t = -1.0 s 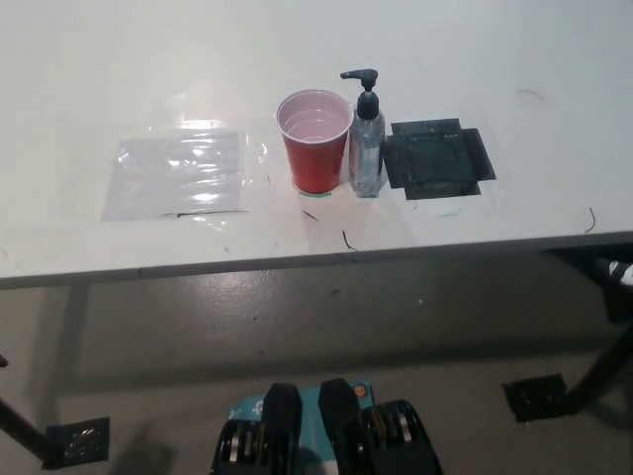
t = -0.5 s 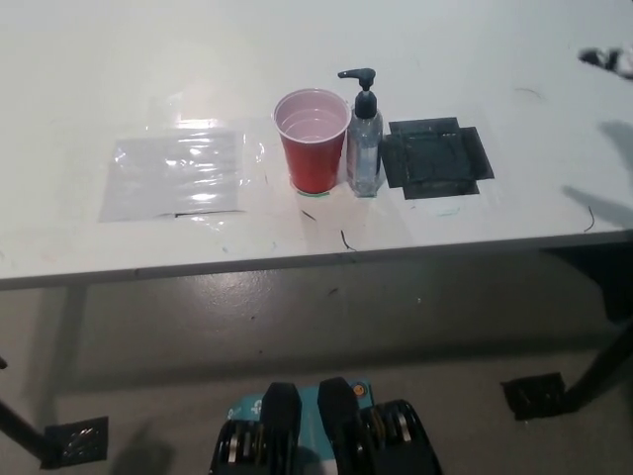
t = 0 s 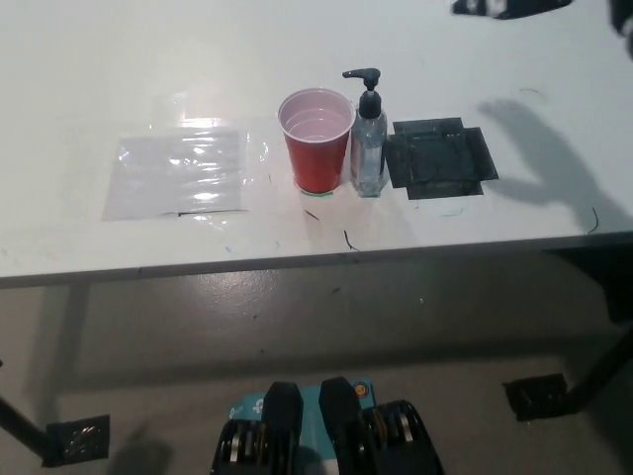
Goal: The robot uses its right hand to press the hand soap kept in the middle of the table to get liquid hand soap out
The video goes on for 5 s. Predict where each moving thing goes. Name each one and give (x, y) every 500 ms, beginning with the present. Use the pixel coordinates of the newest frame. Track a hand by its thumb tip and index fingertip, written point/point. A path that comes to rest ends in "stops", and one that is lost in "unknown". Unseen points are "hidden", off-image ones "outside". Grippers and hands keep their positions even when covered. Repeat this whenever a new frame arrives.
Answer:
right black robot hand: (452, 8)/(485, 0) (380, 73)/(371, 0) (355, 120)/(328, 0) (344, 142)/(313, 27) (344, 166)/(303, 59) (373, 169)/(329, 65) (356, 174)/(314, 70) (364, 175)/(314, 76) (387, 174)/(332, 80) (383, 179)/(329, 84) (379, 181)/(328, 85)

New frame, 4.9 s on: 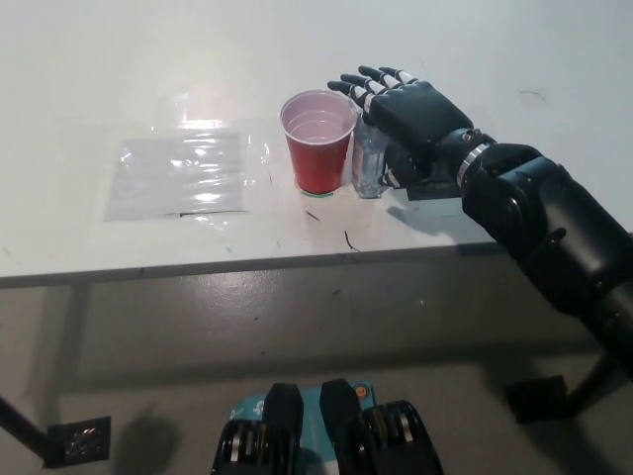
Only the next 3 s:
right black robot hand: (379, 181)/(327, 85) (379, 180)/(330, 84) (381, 179)/(331, 80) (369, 92)/(334, 31) (398, 23)/(396, 0) (472, 78)/(498, 0) (526, 193)/(556, 71)

